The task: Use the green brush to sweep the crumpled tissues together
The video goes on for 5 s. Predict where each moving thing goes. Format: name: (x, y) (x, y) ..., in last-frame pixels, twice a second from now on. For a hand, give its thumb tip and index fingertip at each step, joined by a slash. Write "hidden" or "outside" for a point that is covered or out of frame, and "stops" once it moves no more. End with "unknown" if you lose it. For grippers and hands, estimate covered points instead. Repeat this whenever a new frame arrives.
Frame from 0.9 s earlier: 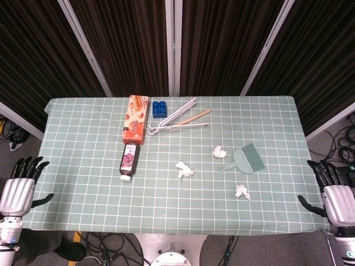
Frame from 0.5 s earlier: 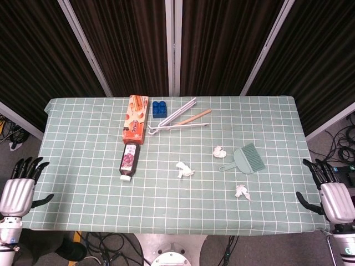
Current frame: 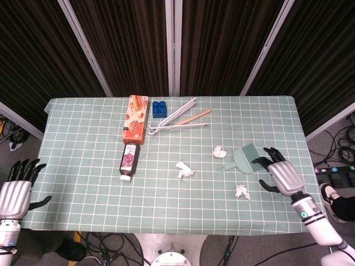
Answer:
green hand brush: (246, 160) (246, 160) (246, 160) (246, 159) (247, 155) (237, 151) (211, 160) (209, 162) (241, 175) (239, 186) (211, 177)
crumpled white tissue: (220, 152) (220, 152) (220, 152) (220, 152) (220, 152) (220, 152) hidden hidden (190, 166) stops
crumpled white tissue: (242, 192) (242, 192) (242, 192) (242, 192) (242, 192) (242, 192) (242, 192) (242, 192) (242, 192) (234, 189) (205, 179)
right robot hand: (260, 180)/(252, 162) (237, 173)/(228, 158) (233, 171)/(225, 161) (231, 171)/(225, 163) (231, 165)/(226, 157) (223, 155)/(220, 148) (200, 162)/(197, 155) (200, 165)/(197, 158) (236, 174)/(236, 167) (236, 181)/(236, 174) (205, 173)/(206, 167)

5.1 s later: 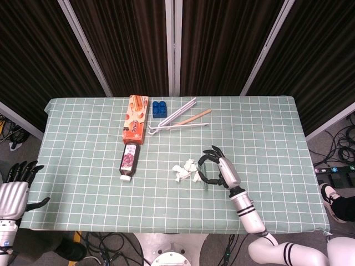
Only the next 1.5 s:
green hand brush: (204, 175) (204, 169) (241, 160) (251, 164)
crumpled white tissue: (199, 176) (190, 175) (193, 175) (194, 175)
right robot hand: (199, 171)/(199, 165) (197, 168)/(197, 161) (230, 164)/(229, 156) (240, 168)/(237, 162)

